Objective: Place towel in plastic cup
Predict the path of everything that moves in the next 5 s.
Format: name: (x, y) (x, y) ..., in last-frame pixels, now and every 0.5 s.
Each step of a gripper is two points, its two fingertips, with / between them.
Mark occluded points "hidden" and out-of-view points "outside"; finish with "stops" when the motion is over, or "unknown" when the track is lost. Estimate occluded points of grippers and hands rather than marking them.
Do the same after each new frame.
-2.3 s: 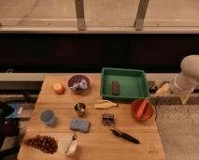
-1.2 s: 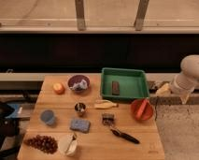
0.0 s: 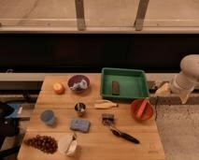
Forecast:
robot's right gripper: (159, 94)/(184, 101) (147, 91)/(170, 95) (125, 88)/(145, 88) (107, 86)/(126, 85) (108, 86)/(127, 85) (101, 82)/(119, 80) (89, 77)/(106, 74) (81, 77)/(98, 73) (80, 77)/(96, 73) (71, 79)/(87, 74) (71, 84)/(86, 80)

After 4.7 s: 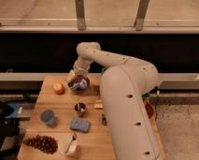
light blue towel: (79, 85) (79, 85) (79, 85) (79, 86) (79, 85) (78, 82) (71, 83) (62, 85) (61, 86) (59, 90) (54, 96)
robot's right gripper: (70, 81)/(86, 76) (72, 85)/(87, 81) (74, 87)/(87, 85) (78, 87)/(82, 86) (80, 84)/(81, 84) (80, 79)/(81, 79) (73, 81)/(74, 80) (62, 84)/(63, 84) (63, 84)/(63, 83) (60, 90)/(61, 89) (53, 99)/(54, 98)

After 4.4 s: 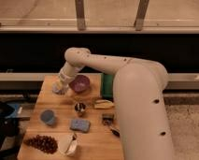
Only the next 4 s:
light blue towel: (60, 88) (55, 95) (50, 101) (45, 107) (46, 111) (47, 114) (47, 116) stops
robot's right gripper: (61, 88)/(62, 87) (54, 98)/(55, 97) (49, 100)/(50, 100) (47, 106)/(48, 105) (46, 111)/(47, 110) (45, 118)/(52, 114) (42, 120)/(58, 110) (40, 117)/(56, 106) (44, 104)/(62, 92)

